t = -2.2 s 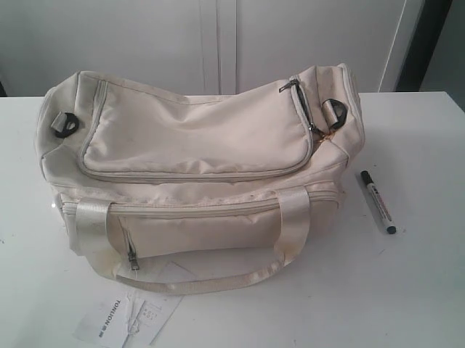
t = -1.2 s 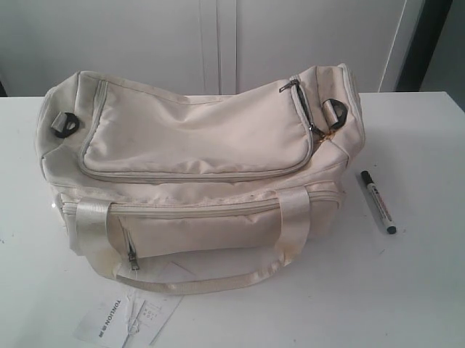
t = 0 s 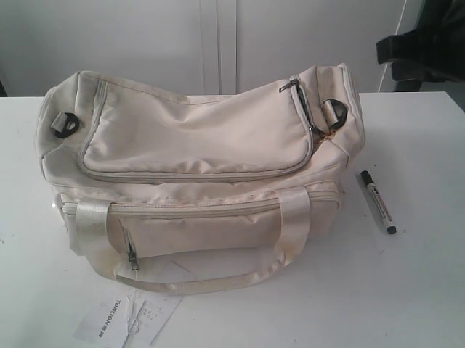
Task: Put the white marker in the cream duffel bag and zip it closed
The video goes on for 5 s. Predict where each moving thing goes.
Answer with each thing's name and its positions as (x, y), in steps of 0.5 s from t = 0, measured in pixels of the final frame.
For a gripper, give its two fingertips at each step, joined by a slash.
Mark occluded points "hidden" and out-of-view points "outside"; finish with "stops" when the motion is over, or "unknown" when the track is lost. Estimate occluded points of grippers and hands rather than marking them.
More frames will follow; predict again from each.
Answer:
left gripper: outside outside outside outside outside outside outside (77, 202)/(79, 189) (133, 166)/(137, 153) (211, 153)/(218, 125) (254, 159)/(265, 122)
right gripper: (378, 52)/(393, 72) (360, 58)/(375, 78) (343, 63)/(358, 84) (325, 68)/(340, 90) stops

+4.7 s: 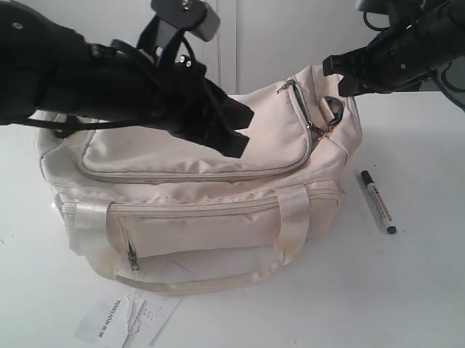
left gripper: (243, 150)/(251, 115) (262, 165)/(273, 126) (280, 179)/(295, 138) (299, 194)/(318, 149) (306, 193)/(323, 148) (312, 192)/(328, 147) (311, 199)/(329, 148) (310, 201)/(329, 149) (295, 196)/(320, 150) (281, 190)/(312, 152) (295, 193)/(315, 153)

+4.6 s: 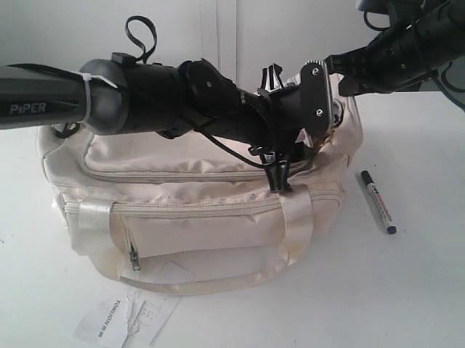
left gripper: (284, 191)/(311, 153) (297, 194)/(316, 154) (305, 192)/(318, 151) (309, 192)/(328, 149) (313, 196)/(334, 146) (328, 156)/(338, 139) (329, 146)/(336, 136) (328, 145)/(335, 135) (333, 141)/(340, 132) (334, 146)/(343, 133) (321, 170)/(339, 148)

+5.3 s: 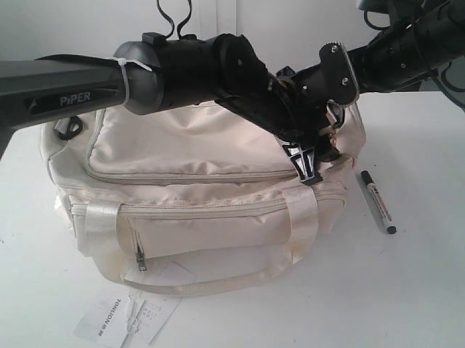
cream duffel bag: (203, 175) (203, 174) (203, 174) (203, 175) (201, 179) (199, 183) (199, 183) stops
left gripper: (314, 183)/(336, 155) (307, 182)/(332, 152) (299, 178)/(320, 156) (283, 174)/(298, 162) (268, 171)/(282, 161) (283, 178)/(312, 158) (281, 194)/(314, 170) (289, 201)/(317, 175) (292, 207)/(316, 176) (293, 206)/(314, 171) (291, 211)/(312, 181)
right gripper: (324, 66)/(339, 88) (324, 66)/(339, 88) (324, 66)/(339, 88) (325, 65)/(339, 87) (325, 72)/(339, 99) (326, 75)/(339, 104) stops

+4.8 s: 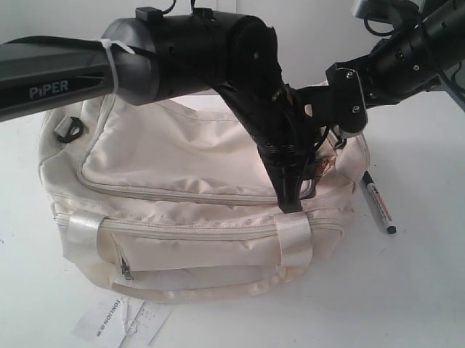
left gripper: (292, 212)/(311, 179) (289, 209)/(315, 183) (289, 206)/(316, 177) (288, 203)/(316, 170) (288, 200)/(316, 164) (299, 208)/(321, 182) (298, 214)/(319, 189) (293, 211)/(313, 178) (294, 204)/(311, 177) (298, 199)/(310, 187) (296, 182)/(309, 177)

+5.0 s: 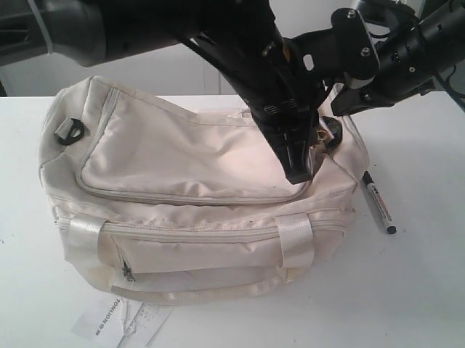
left gripper: (296, 182)/(309, 177) (293, 189)/(306, 183) (297, 207)/(310, 202) (296, 208)/(310, 204) (295, 209)/(309, 205) (295, 210)/(309, 205) (299, 210)/(313, 205) (298, 210)/(312, 205) (294, 211)/(308, 206) (284, 213)/(298, 209) (269, 216)/(285, 212)
right gripper: (323, 78)/(333, 109) (323, 78)/(332, 109) (323, 78)/(332, 109) (323, 78)/(332, 109) (323, 78)/(332, 109) (321, 80)/(331, 106) (313, 97)/(324, 112) (308, 110)/(319, 123) stops

